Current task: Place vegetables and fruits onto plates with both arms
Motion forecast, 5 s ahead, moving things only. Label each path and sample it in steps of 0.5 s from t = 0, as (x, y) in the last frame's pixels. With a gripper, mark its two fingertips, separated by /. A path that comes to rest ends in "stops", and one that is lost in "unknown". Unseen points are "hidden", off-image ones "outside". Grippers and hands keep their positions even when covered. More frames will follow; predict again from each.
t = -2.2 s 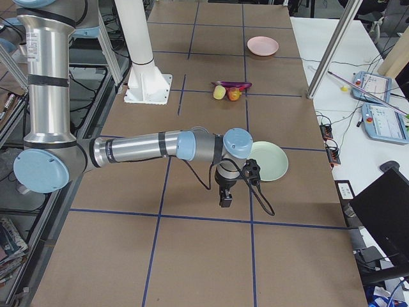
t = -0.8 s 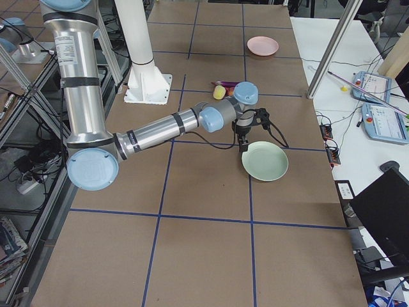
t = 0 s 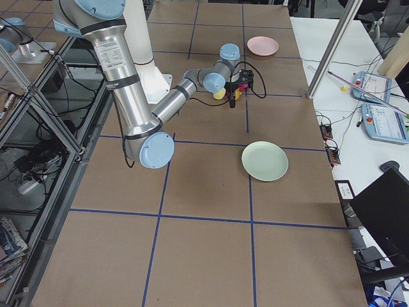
yellow peach: (219, 92) (219, 92) (219, 92) (219, 91) (219, 87) (219, 83) (229, 95) (242, 112) (249, 135) (254, 148) (258, 147)
robot's right gripper: (232, 94)/(232, 107) (227, 86)/(227, 99) (224, 80)/(223, 92) (222, 85)/(221, 95) (221, 85)/(220, 95) (220, 80)/(220, 88) (228, 81)/(229, 89) (241, 104)/(245, 112) (250, 126)/(255, 136) (254, 144)/(259, 154) (254, 138)/(260, 152)

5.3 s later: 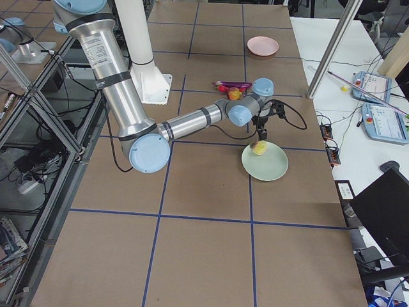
red pomegranate: (234, 94) (234, 94) (234, 94) (234, 94) (234, 94) (237, 97) (248, 113) (259, 130) (267, 145) (265, 155) (263, 166)
robot's right gripper: (255, 125)/(260, 139) (245, 95)/(247, 107) (236, 81)/(236, 92) (234, 85)/(234, 95) (233, 89)/(233, 98) (234, 85)/(234, 92) (246, 83)/(247, 91) (264, 113)/(269, 122) (265, 142)/(272, 153) (262, 158)/(269, 169) (260, 158)/(268, 172)

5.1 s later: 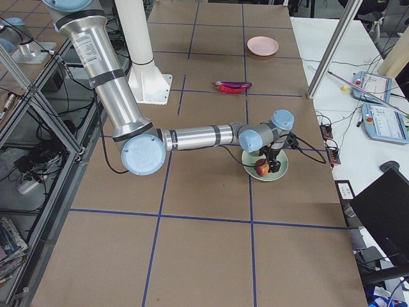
robot's left gripper: outside outside outside outside (235, 6)/(232, 10) (230, 33)/(227, 38) (220, 65)/(219, 72) (216, 76)/(215, 83) (217, 80)/(216, 85) stops
robot's right gripper: (261, 156)/(269, 172) (272, 163)/(279, 180) (252, 187)/(257, 208) (227, 193)/(227, 216) stops

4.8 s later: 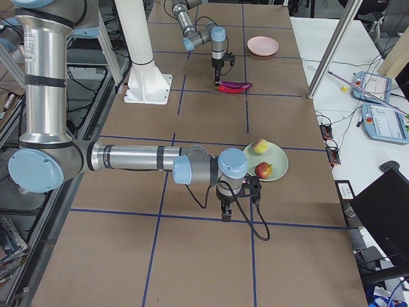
purple eggplant: (235, 84) (238, 82) (243, 79) (252, 62) (262, 45) (265, 39) (264, 41) stops
robot's left gripper: (218, 81)/(217, 86) (218, 82)/(218, 86) (225, 79)/(225, 81) (241, 57)/(242, 59) (250, 38)/(251, 40) (250, 35)/(250, 38) (250, 29)/(251, 35) (242, 37)/(243, 44) (227, 63)/(228, 71) (225, 79)/(226, 88) (224, 84)/(225, 93)

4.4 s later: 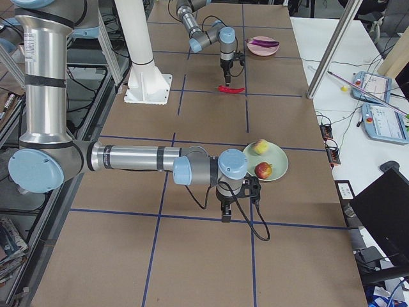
red chili pepper: (231, 90) (231, 90) (231, 89) (239, 80) (254, 58) (262, 46) (263, 43) stops
robot's left gripper: (225, 78)/(226, 87) (224, 84)/(225, 93) (223, 88)/(224, 93) (232, 83)/(233, 86) (248, 60)/(248, 62) (257, 40)/(257, 42) (258, 36)/(257, 39) (259, 29)/(260, 37) (259, 21)/(258, 27) outside/(254, 5) outside

